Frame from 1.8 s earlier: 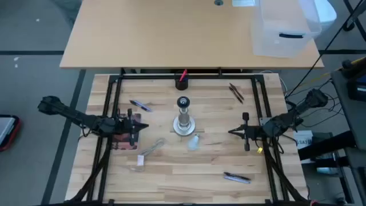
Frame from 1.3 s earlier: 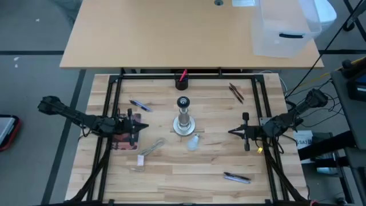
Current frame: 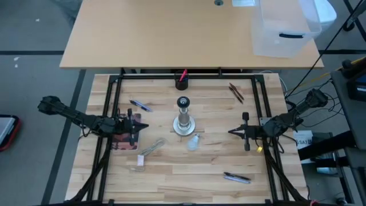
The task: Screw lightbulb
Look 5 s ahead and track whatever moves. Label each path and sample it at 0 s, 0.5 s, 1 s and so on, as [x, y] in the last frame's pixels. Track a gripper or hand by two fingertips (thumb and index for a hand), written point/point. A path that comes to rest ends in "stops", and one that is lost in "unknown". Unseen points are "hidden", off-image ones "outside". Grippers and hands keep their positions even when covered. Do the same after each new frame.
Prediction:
white lightbulb: [193, 142] [193, 142] [193, 142] [193, 142] [193, 142] hidden hidden hidden [201, 141] [206, 139] [208, 138]
robot's right gripper: [228, 132]/[228, 132] [227, 128]/[227, 128] [206, 135]/[206, 135] [194, 145]/[194, 145] [184, 140]/[184, 140] [186, 142]/[187, 138] [191, 150]/[189, 140] [193, 150]/[190, 141] [193, 146]/[193, 136] [198, 144]/[207, 133] [208, 146]/[218, 138]

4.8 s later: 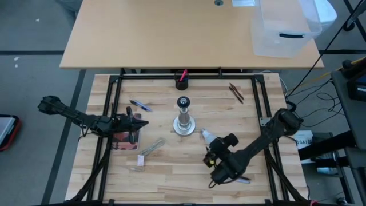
white lightbulb: [209, 138] [207, 138] [204, 138] [202, 138] [206, 136] [208, 133] [211, 125] [215, 107] [210, 91] [206, 91] [205, 89]
human hand: outside outside outside outside outside outside outside [43, 28]/[47, 30] [35, 78]/[41, 79] outside outside
robot's right gripper: [207, 146]/[217, 137] [205, 144]/[215, 137] [197, 143]/[207, 135] [199, 142]/[208, 135] [203, 136]/[212, 132] [205, 137]/[213, 131] [206, 132]/[213, 124] [213, 112]/[220, 103] [208, 97]/[213, 86] [207, 97]/[210, 85] [206, 96]/[208, 84]

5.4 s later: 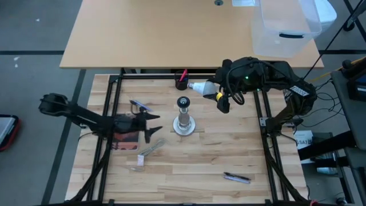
white lightbulb: [203, 88] [207, 94] [211, 98] [209, 103] [208, 106] [208, 107] [208, 107] [207, 107] [205, 110] [203, 107] [202, 102]
silver lamp base with socket: [184, 118] [184, 118] [184, 118] [184, 118] [184, 118] [184, 118] [186, 118] [190, 118] stops
robot's left gripper: [160, 117]/[163, 127] [171, 116]/[173, 126] [169, 110]/[171, 121] [169, 107]/[170, 119] [170, 105]/[171, 117] [175, 109]/[176, 120] [184, 112]/[184, 123] [187, 112]/[187, 122] stops
robot's right gripper: [204, 95]/[206, 82] [208, 101]/[210, 89] [212, 105]/[214, 93] [209, 110]/[211, 98] [211, 113]/[213, 101] [211, 113]/[212, 100] [211, 113]/[212, 101] [212, 115]/[213, 103] [210, 122]/[209, 109] [209, 112]/[209, 98] [209, 112]/[209, 98]

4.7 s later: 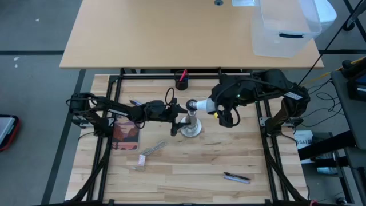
white lightbulb: [203, 105] [202, 101] [201, 96] [201, 96] [201, 96] [201, 97] [199, 98] [197, 100] stops
robot's left gripper: [190, 113]/[190, 123] [188, 110]/[188, 121] [180, 102]/[181, 114] [172, 95]/[174, 107] [167, 82]/[169, 96] [179, 82]/[179, 96] [186, 86]/[184, 100] [192, 91]/[189, 105] [189, 93]/[186, 106] [189, 92]/[186, 106] [190, 99]/[188, 107]
robot's right gripper: [208, 112]/[209, 98] [208, 110]/[208, 97] [205, 102]/[206, 89] [208, 103]/[208, 90] [206, 102]/[206, 89] [204, 104]/[204, 90] [204, 104]/[204, 91] [201, 105]/[201, 92] stops

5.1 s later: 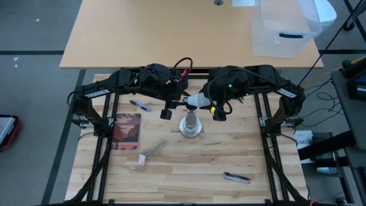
white lightbulb: [197, 101] [197, 101] [198, 101] [198, 101] [199, 96] [200, 93] [200, 86] [198, 86] [202, 87] [199, 89] [197, 91]
robot's left gripper: [190, 98]/[188, 105] [190, 98]/[188, 104] [190, 98]/[189, 103] [190, 96]/[189, 101] [189, 92]/[189, 98] [192, 89]/[192, 94] [191, 84]/[191, 90] [189, 85]/[189, 90] [197, 88]/[197, 93] [191, 89]/[190, 94] [189, 90]/[189, 95]
robot's right gripper: [200, 107]/[199, 93] [200, 109]/[199, 95] [200, 110]/[200, 95] [200, 108]/[199, 93] [200, 106]/[200, 89] [207, 94]/[211, 78] [214, 84]/[215, 81] [220, 86]/[220, 86] [220, 97]/[220, 97] [220, 105]/[220, 105] [218, 104]/[218, 104]

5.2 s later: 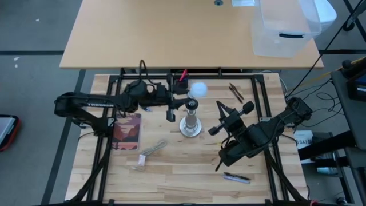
robot's left gripper: [192, 93]/[192, 98] [196, 95]/[196, 100] [194, 95]/[195, 100] [194, 97]/[194, 102] [194, 100]/[194, 104] stops
robot's right gripper: [218, 101]/[218, 101] [213, 100]/[213, 100] [203, 97]/[203, 97] [202, 97]/[202, 97] [201, 98]/[201, 98] [200, 99]/[200, 99] [199, 101]/[199, 101] [202, 104]/[202, 104] [201, 86]/[201, 86] [198, 85]/[198, 85] [196, 86]/[196, 86]

